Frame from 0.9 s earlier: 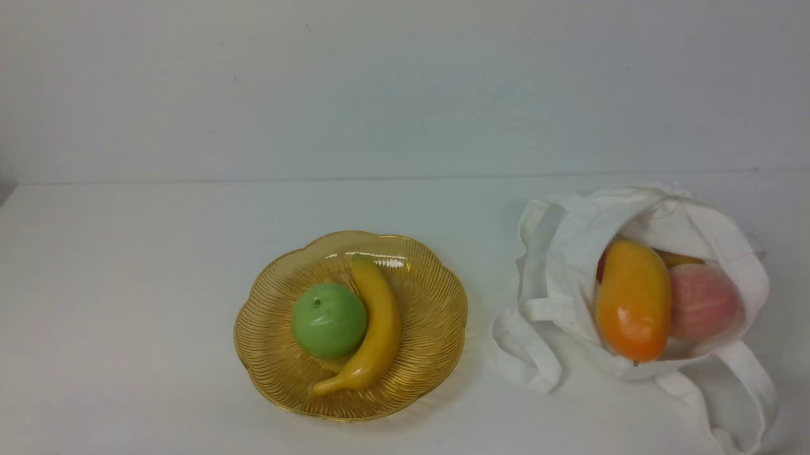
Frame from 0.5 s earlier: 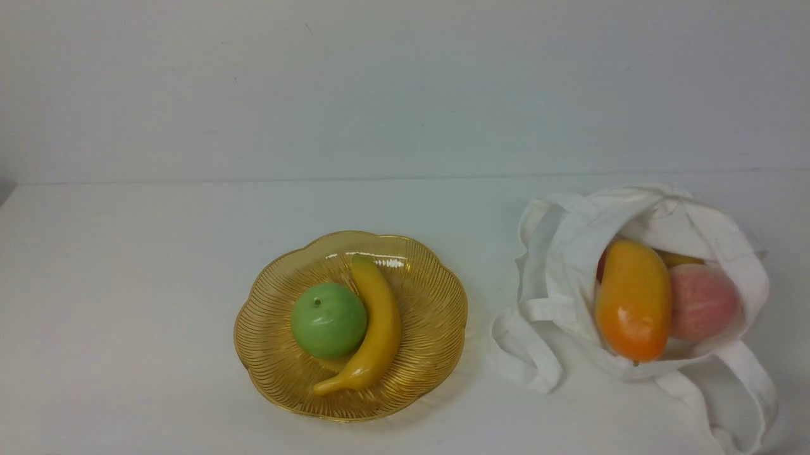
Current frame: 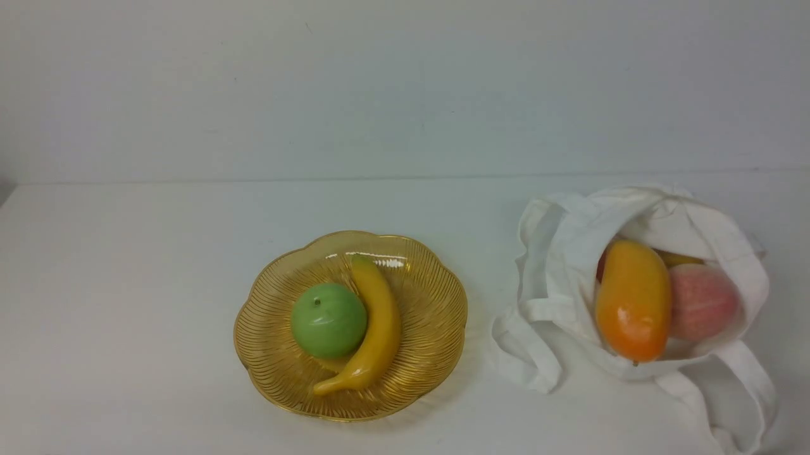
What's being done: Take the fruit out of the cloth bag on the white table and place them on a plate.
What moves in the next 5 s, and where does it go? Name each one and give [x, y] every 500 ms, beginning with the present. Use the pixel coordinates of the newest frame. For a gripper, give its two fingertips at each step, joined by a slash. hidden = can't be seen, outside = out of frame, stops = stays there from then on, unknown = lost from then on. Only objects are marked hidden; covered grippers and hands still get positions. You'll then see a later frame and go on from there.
orange-yellow mango: [634, 301] [634, 301] [634, 301] [634, 301] [634, 301] [635, 302] [624, 262] [591, 246] [523, 268] [456, 289] [415, 302]
green apple: [329, 320] [329, 320] [329, 320] [329, 320] [329, 320] [329, 320] [329, 320] [327, 320] [321, 319] [316, 319] [313, 318]
yellow banana: [377, 332] [377, 332] [377, 332] [377, 332] [377, 332] [377, 332] [377, 332] [375, 332] [369, 332] [364, 332] [361, 332]
robot's right gripper: outside outside outside [722, 271]/[731, 270] [619, 283]/[682, 277] [613, 292]/[666, 290] [627, 272]/[675, 269] [497, 230]/[541, 220] [405, 277]/[445, 268] [400, 264]/[455, 245] outside

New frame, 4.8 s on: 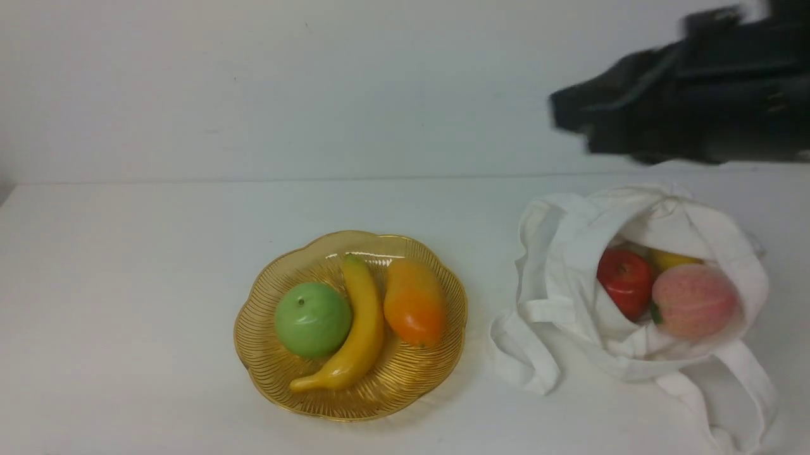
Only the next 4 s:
robot's right gripper: [577, 104]/[584, 101] outside outside outside outside outside stops

